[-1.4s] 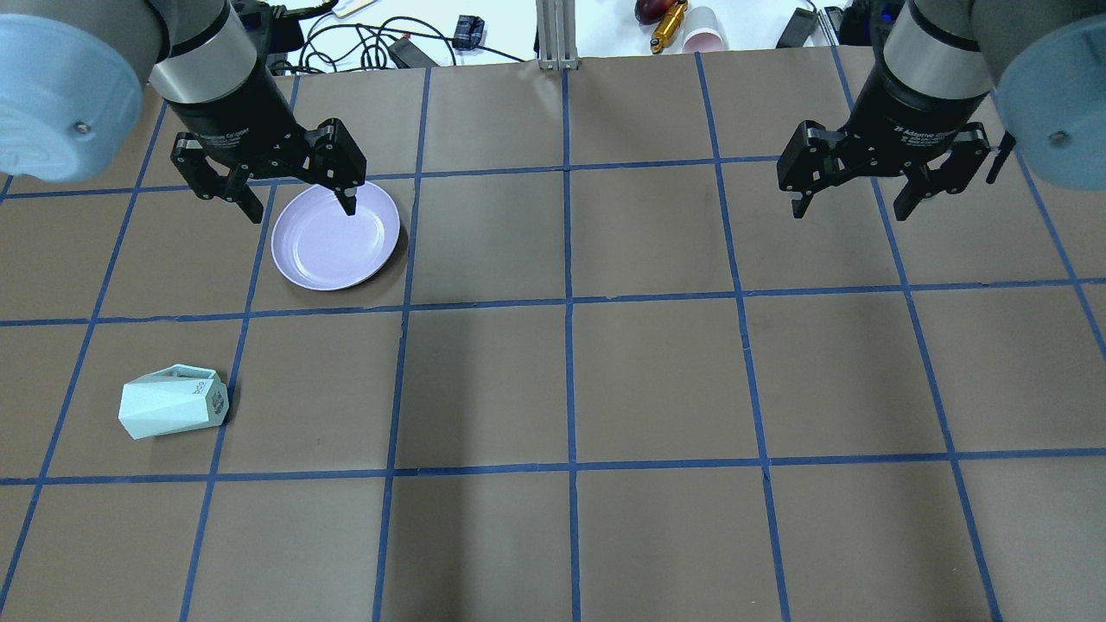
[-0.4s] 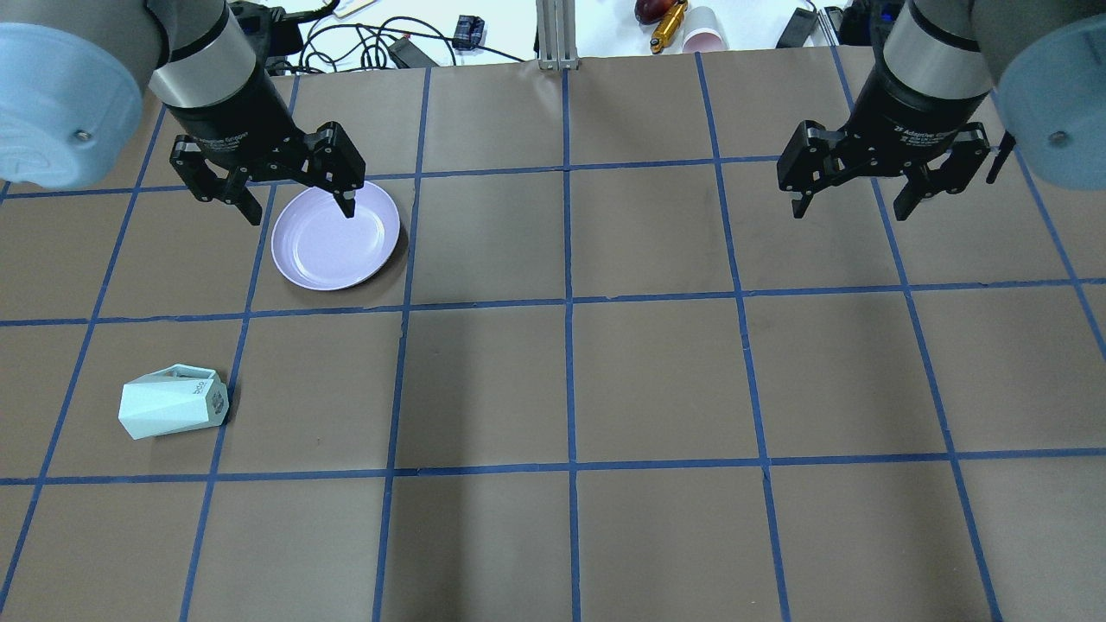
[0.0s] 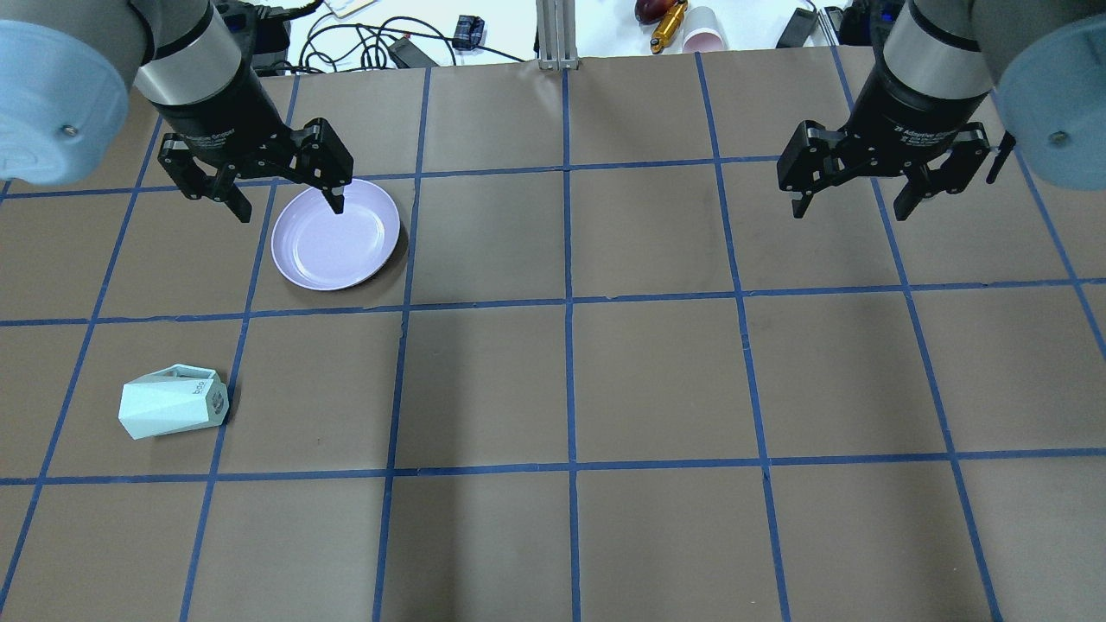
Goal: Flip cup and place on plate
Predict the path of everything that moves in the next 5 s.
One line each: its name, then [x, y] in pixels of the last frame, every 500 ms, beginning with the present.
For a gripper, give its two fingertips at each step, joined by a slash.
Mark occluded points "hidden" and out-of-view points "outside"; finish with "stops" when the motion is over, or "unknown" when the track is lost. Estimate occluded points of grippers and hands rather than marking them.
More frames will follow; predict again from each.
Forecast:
robot's left gripper: [254, 215]/[338, 207] [246, 214]/[330, 204] [248, 214]/[332, 204] [248, 213]/[332, 205] [248, 213]/[332, 205] [231, 213]/[314, 203] [157, 218]/[238, 200] [64, 235]/[139, 208] [9, 282]/[74, 255] [30, 334]/[78, 313] [73, 360]/[110, 344]

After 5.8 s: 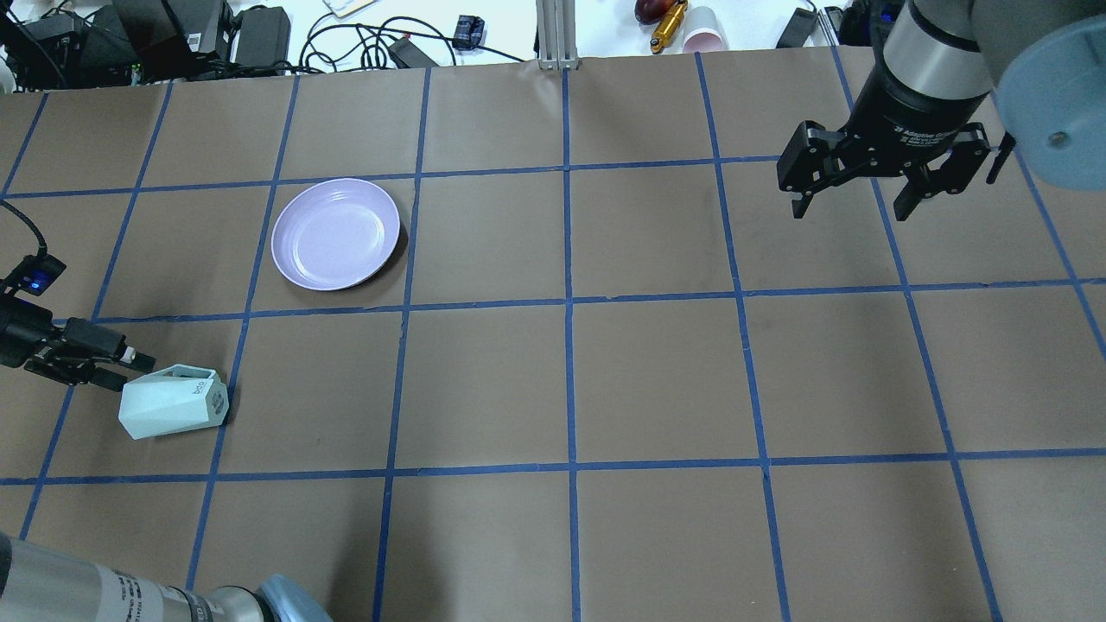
mint green faceted cup: [175, 403] [175, 403] [175, 403] [177, 401] [158, 398] [125, 366] [99, 324] [151, 238] [246, 193] [277, 201] [302, 213]
robot's left gripper: [125, 384]/[152, 367] [140, 395]/[165, 376] [148, 403]/[171, 382] [156, 400]/[175, 383] [153, 384]/[161, 377] [126, 352]/[129, 350] [108, 296]/[111, 295] [160, 215]/[164, 215] [272, 177]/[276, 178] [319, 196]/[322, 198] [329, 210]/[332, 212]

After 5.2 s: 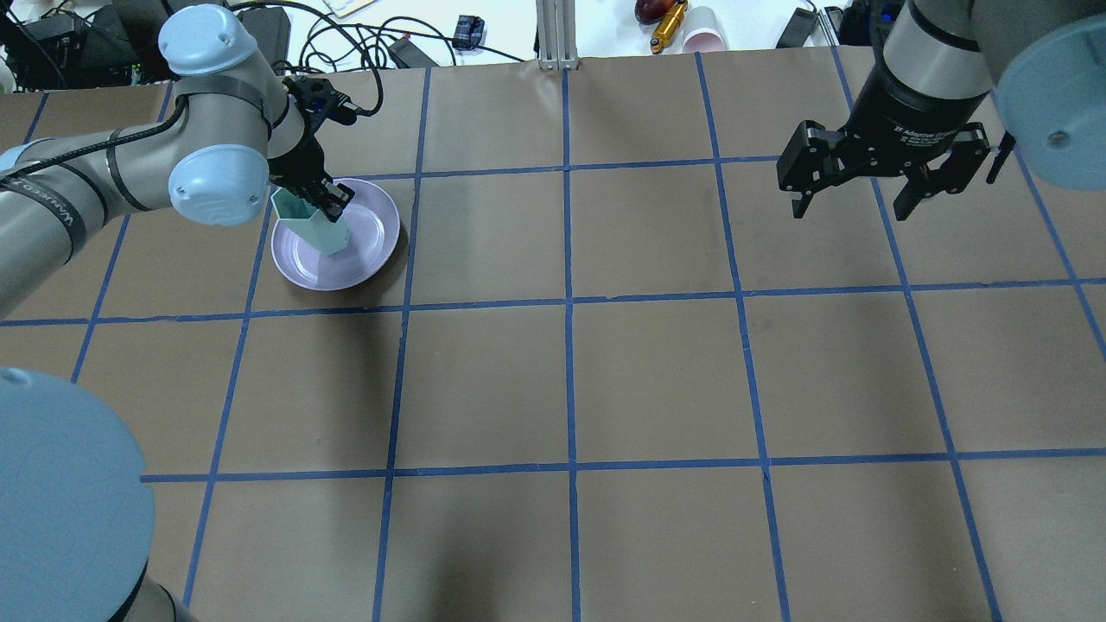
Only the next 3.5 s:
robot's left gripper: [331, 213]/[334, 215] [332, 218]/[337, 220] [317, 207]/[348, 222] [281, 186]/[338, 209] [259, 174]/[331, 181] [248, 174]/[327, 170] [257, 192]/[337, 183] [252, 203]/[333, 194]

